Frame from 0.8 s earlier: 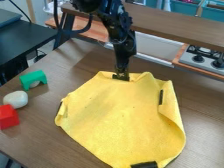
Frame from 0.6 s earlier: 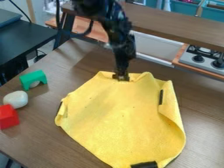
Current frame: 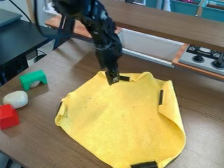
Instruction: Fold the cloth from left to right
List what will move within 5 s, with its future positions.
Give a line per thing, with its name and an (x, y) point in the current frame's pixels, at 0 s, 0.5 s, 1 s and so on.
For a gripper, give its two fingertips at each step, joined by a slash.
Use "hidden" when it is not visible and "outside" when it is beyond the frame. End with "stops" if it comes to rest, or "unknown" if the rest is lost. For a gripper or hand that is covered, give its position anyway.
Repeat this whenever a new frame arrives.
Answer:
yellow cloth: (126, 117) (126, 117) (126, 117) (126, 117) (126, 117) (126, 117) (127, 117) (129, 117) (139, 117) (144, 115) (147, 109)
black robot gripper: (103, 68)/(112, 84) (76, 72)/(94, 83) (63, 88)/(82, 96) (52, 102)/(73, 106) (51, 107)/(70, 111) (51, 112)/(68, 116) (54, 109)/(65, 112) (63, 102)/(68, 103) (94, 87)/(99, 88) (126, 84)/(131, 84) (154, 86)/(160, 86)

